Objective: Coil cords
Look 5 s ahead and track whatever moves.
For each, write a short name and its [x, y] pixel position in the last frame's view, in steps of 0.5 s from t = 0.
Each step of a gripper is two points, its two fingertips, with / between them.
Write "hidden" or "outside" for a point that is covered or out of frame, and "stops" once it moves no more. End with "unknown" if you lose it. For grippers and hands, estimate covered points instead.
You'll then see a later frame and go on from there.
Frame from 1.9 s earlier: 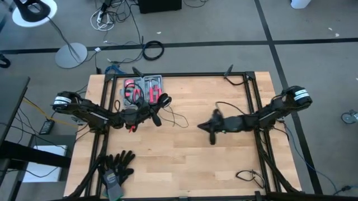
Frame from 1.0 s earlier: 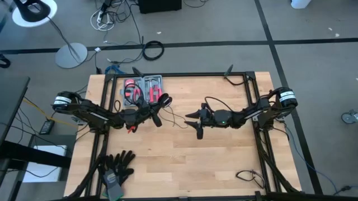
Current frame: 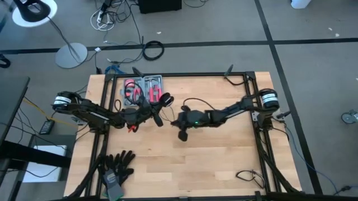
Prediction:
thin black cord: [169, 108] [170, 109] [171, 110] [173, 110] [174, 108] [175, 106] [175, 106] [176, 108] [178, 111] [178, 113] [175, 113]
robot's right gripper: [172, 123]/[172, 123] [183, 103]/[183, 103] [176, 102]/[176, 102] [171, 108]/[172, 107] [172, 114]/[173, 111] [170, 119]/[170, 119] [173, 121]/[173, 120] [178, 120]/[179, 118] [196, 125]/[197, 123] [202, 119]/[202, 118] [189, 110]/[190, 108]

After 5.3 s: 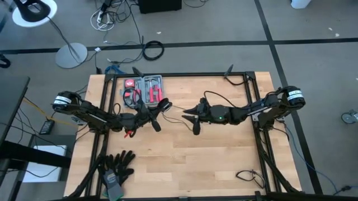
robot's left gripper: [163, 106]/[163, 106] [164, 106]/[164, 106] [163, 106]/[163, 106] [163, 106]/[163, 106] [163, 105]/[163, 105] [165, 109]/[165, 109] [165, 106]/[165, 106] [170, 105]/[170, 105] [171, 110]/[171, 110] [173, 116]/[173, 116] [172, 115]/[172, 115]
robot's right gripper: [182, 116]/[184, 112] [179, 120]/[179, 116] [178, 123]/[179, 119] [180, 122]/[180, 121] [175, 126]/[175, 126] [179, 108]/[179, 107] [174, 105]/[174, 105] [172, 113]/[172, 112] [175, 121]/[176, 120] [177, 130]/[178, 129] [185, 130]/[185, 129]

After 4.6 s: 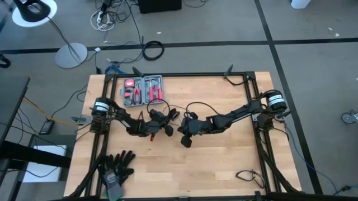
robot's right gripper: [178, 130]/[178, 129] [185, 130]/[186, 129] [188, 116]/[189, 114] [211, 111]/[212, 110] [208, 114]/[208, 114] [201, 106]/[201, 106] [197, 108]/[200, 105] [195, 110]/[197, 108] [185, 109]/[185, 109] [188, 109]/[188, 109] [188, 110]/[188, 110]

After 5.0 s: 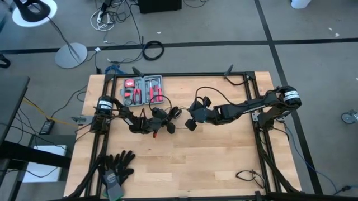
robot's right gripper: [188, 110]/[188, 110] [178, 119]/[178, 119] [180, 125]/[180, 125] [188, 120]/[188, 120] [184, 115]/[185, 115] [194, 118]/[194, 118] [193, 124]/[193, 123] [190, 127]/[190, 127] [185, 130]/[186, 127] [182, 138]/[183, 133] [182, 137]/[182, 136]

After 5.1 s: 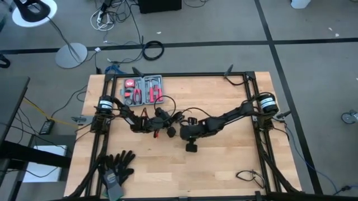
robot's right gripper: [184, 137]/[184, 136] [194, 133]/[194, 133] [199, 127]/[199, 127] [206, 122]/[206, 121] [204, 112]/[204, 112] [185, 107]/[185, 107] [176, 100]/[176, 100] [175, 99]/[175, 98] [175, 101]/[176, 100] [198, 117]/[198, 117] [199, 120]/[200, 119]

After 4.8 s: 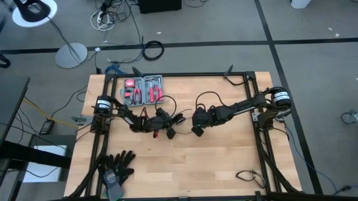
robot's right gripper: [200, 121]/[200, 121] [196, 118]/[199, 115] [199, 120]/[201, 117] [197, 116]/[197, 116] [186, 115]/[186, 115] [184, 121]/[184, 121] [196, 126]/[196, 125] [200, 128]/[203, 125] [201, 127]/[205, 124] [201, 128]/[205, 126] [202, 127]/[202, 127]

